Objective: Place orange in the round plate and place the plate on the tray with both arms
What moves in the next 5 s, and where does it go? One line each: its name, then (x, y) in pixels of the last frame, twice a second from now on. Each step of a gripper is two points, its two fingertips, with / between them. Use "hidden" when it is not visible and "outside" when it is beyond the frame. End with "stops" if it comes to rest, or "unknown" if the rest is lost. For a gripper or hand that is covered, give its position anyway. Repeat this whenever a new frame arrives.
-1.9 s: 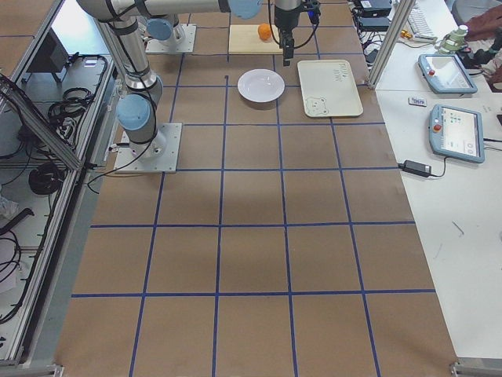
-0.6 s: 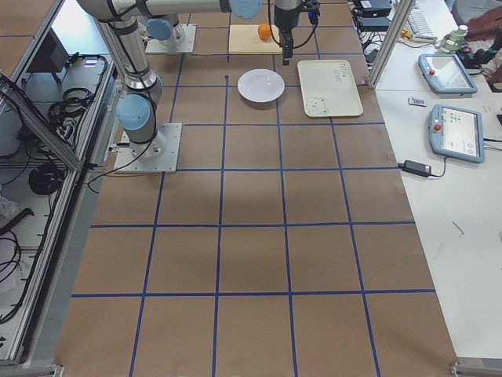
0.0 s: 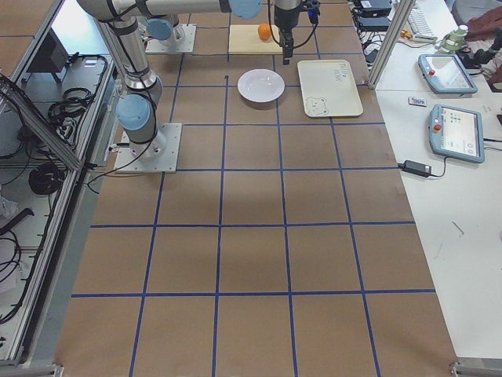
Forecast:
robot's left gripper: outside outside outside outside outside outside outside outside outside outside (269, 11)/(274, 20)

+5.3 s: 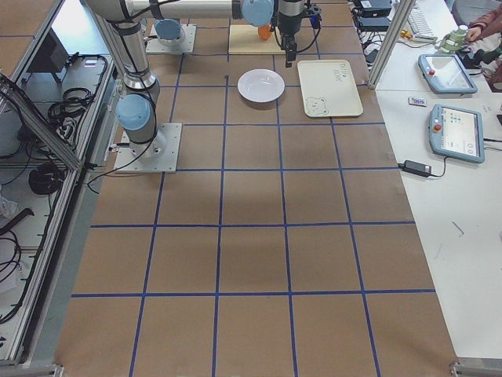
orange: (264, 32) (268, 30) (271, 28) (268, 43) (262, 64) (257, 85) (257, 89) hidden (257, 89) stops
robot's left gripper: (264, 22)/(271, 31) (262, 28)/(268, 37) (268, 26)/(273, 33) (269, 39)/(272, 46) (261, 68)/(262, 76) (257, 82)/(259, 89) (265, 64)/(269, 73) (270, 19)/(274, 26) outside/(268, 4) outside outside
robot's right gripper: (284, 51)/(288, 67) (283, 52)/(287, 68) (284, 52)/(288, 68) (284, 53)/(289, 69) (284, 53)/(289, 69) (285, 55)/(289, 71) (288, 61)/(290, 79) (280, 77)/(280, 96) (274, 82)/(272, 100) (269, 88)/(267, 105) (266, 91)/(263, 107)

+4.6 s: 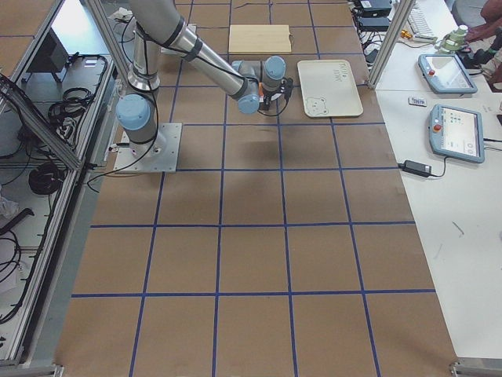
orange: (257, 89) (257, 89) (257, 87) (257, 84) hidden (288, 64) hidden hidden hidden (326, 83) (326, 83)
white round plate: (261, 86) (261, 86) (261, 85) (264, 81) (272, 73) (297, 71) (313, 78) (324, 83) (327, 87) stops
robot's right gripper: (268, 89)/(265, 106) (266, 91)/(264, 106) (265, 96)/(264, 99) (267, 90)/(267, 92) (280, 82)/(279, 83) (311, 78)/(311, 79) (330, 84)/(330, 86) (327, 92)/(327, 93) (327, 98)/(326, 102) (336, 107)/(335, 123) (328, 100)/(331, 115)

